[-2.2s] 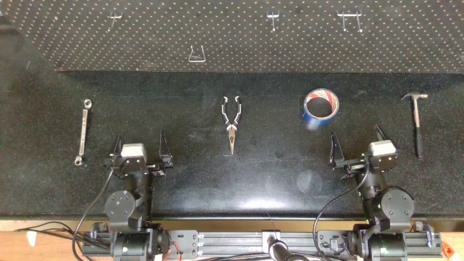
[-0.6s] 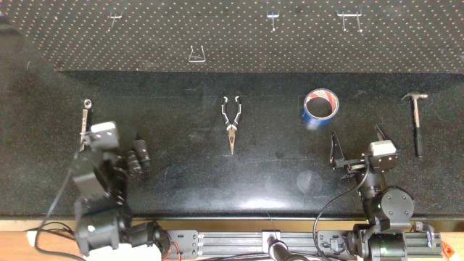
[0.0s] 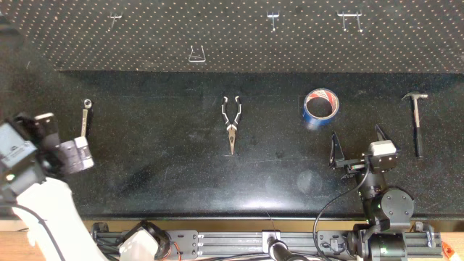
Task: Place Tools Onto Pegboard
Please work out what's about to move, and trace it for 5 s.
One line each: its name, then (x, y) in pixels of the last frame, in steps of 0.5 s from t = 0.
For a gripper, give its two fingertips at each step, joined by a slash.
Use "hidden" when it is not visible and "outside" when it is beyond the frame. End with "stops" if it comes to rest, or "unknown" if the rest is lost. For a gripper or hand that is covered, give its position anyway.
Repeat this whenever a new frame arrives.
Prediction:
silver ring wrench: (83, 133) (83, 133) (83, 133) (83, 133) (84, 133) (84, 131) (71, 122) (67, 98) (96, 92) (115, 112) (117, 77)
left gripper: (48, 148)/(87, 141) (58, 144)/(89, 141) (65, 131)/(95, 128) (71, 126)/(100, 125) (74, 126)/(95, 125) (81, 125)/(87, 125) (68, 116)/(75, 116) (64, 93)/(71, 93) (92, 87)/(99, 87) (110, 105)/(117, 104) (113, 70)/(119, 70)

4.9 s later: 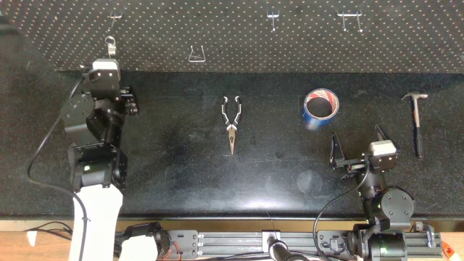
silver ring wrench: (117, 80) (117, 62) (112, 64) (115, 67) (119, 60) (123, 51) (128, 41) stops
left gripper: (113, 74)/(120, 73) (112, 56)/(119, 55) (108, 59)/(115, 58) (111, 62)/(118, 61) (109, 76)/(125, 74) (106, 92)/(134, 90) (103, 109)/(143, 105) (141, 109)/(179, 106) (178, 109)/(214, 107) (216, 109)/(250, 108) (216, 112)/(249, 112)

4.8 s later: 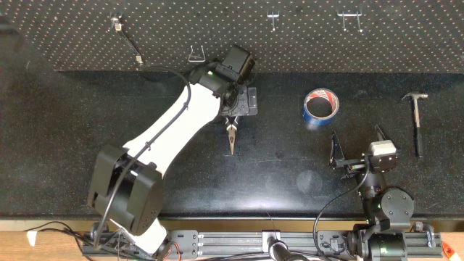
left gripper: (216, 109)/(249, 109) (215, 116)/(247, 115) (216, 115)/(247, 114) (217, 110)/(248, 109) (218, 112)/(249, 110) (218, 112)/(249, 112) (219, 114)/(248, 113) (220, 114)/(244, 113) (222, 114)/(241, 113) stops

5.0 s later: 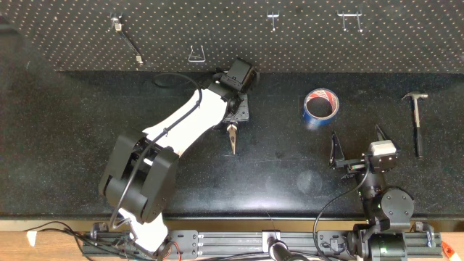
black and white needle-nose pliers: (232, 123) (232, 123) (231, 124) (202, 118) (179, 74) (181, 58) (182, 43) (189, 44) (192, 48) (195, 51) (195, 51)
left gripper: (223, 114)/(240, 113) (223, 114)/(240, 113) (222, 115)/(239, 114) (190, 109)/(210, 107) (169, 66)/(188, 63) (170, 51)/(189, 49) (172, 37)/(190, 35) (176, 40)/(196, 38) (163, 50)/(193, 47) (149, 59)/(189, 56) (138, 97)/(179, 94)

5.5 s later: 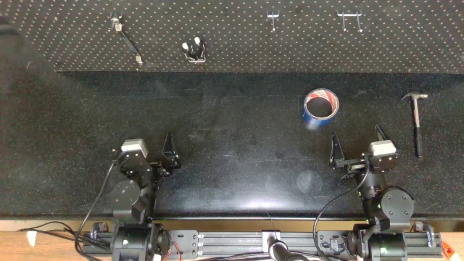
blue tape roll: (320, 107) (320, 107) (320, 107) (320, 107) (320, 107) (320, 107) (320, 107) (321, 107) (321, 107) (323, 101) (322, 71)
left gripper: (127, 135)/(170, 131) (125, 136)/(164, 129) (120, 137)/(158, 128) stops
right gripper: (333, 131)/(376, 124) (333, 131)/(376, 124) (333, 131)/(376, 124) (333, 131)/(376, 124) (333, 131)/(376, 124) (331, 126)/(375, 119) (318, 105)/(359, 100) (288, 98)/(321, 95) (297, 104)/(314, 102) (304, 102)/(310, 101) (301, 73)/(307, 72)

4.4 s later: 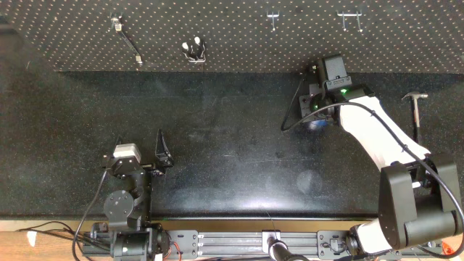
blue tape roll: (322, 107) (327, 76) (302, 52) (283, 30) (278, 25) (272, 28) stops
right gripper: (304, 108)/(309, 107) (307, 78)/(312, 77) (280, 56)/(286, 55) (260, 36)/(265, 34) (250, 28)/(271, 25) (243, 36)/(284, 29) (289, 78)/(330, 72) (372, 116)/(408, 116) (400, 134)/(431, 132) (400, 136)/(431, 130) (405, 134)/(427, 130)

